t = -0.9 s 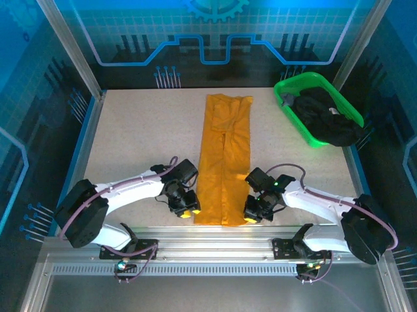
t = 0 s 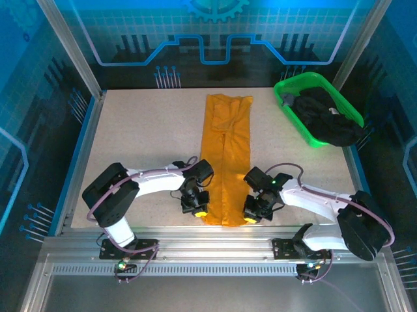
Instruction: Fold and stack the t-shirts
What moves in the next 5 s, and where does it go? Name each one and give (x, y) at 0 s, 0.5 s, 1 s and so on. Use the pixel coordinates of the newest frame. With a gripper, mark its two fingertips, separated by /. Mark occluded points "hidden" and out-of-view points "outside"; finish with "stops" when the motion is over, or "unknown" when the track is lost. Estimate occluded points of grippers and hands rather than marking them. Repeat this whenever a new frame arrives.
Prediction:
orange t-shirt: (224, 163) (225, 146) (225, 137) (225, 134) (225, 133) (225, 133) (224, 141) (222, 153) (221, 165) (220, 162) (220, 150)
robot's left gripper: (203, 215)/(203, 215) (202, 182)/(202, 182) (205, 142)/(206, 141) (204, 135)/(211, 129) (189, 161)/(196, 153) (198, 169)/(203, 161) (205, 153)/(205, 153) (209, 106)/(209, 106) (195, 192)/(196, 191) (196, 182)/(196, 181) (202, 131)/(202, 130)
robot's right gripper: (248, 219)/(248, 219) (250, 190)/(250, 190) (246, 144)/(246, 144) (242, 137)/(248, 141) (247, 150)/(258, 157) (240, 166)/(249, 172) (243, 163)/(243, 163) (251, 119)/(251, 119) (247, 198)/(247, 198) (248, 190)/(248, 190) (244, 136)/(244, 136)

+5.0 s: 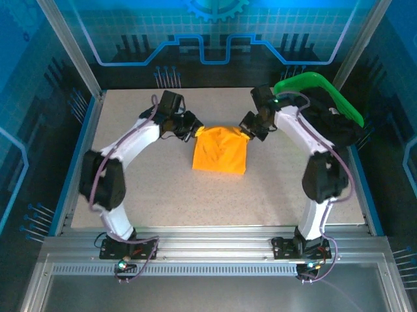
orange t-shirt: (220, 150) (220, 148) (220, 148) (212, 143) (167, 120) (132, 110) (130, 113) stops
robot's left gripper: (202, 131)/(203, 130) (194, 134)/(201, 124) (216, 172)/(225, 157) (230, 165)/(232, 160) (174, 129)/(174, 128) (141, 123)/(141, 122) (135, 128)/(140, 117) (146, 131)/(162, 115) (115, 173)/(138, 166) (121, 153)/(142, 146) (130, 146)/(151, 143)
robot's right gripper: (244, 136)/(244, 136) (239, 117)/(249, 124) (252, 143)/(262, 151) (252, 147)/(262, 155) (250, 148)/(260, 155) (238, 142)/(248, 148) (231, 130)/(241, 136) (242, 115)/(260, 125) (276, 159)/(301, 160) (275, 147)/(298, 147) (273, 145)/(296, 144)

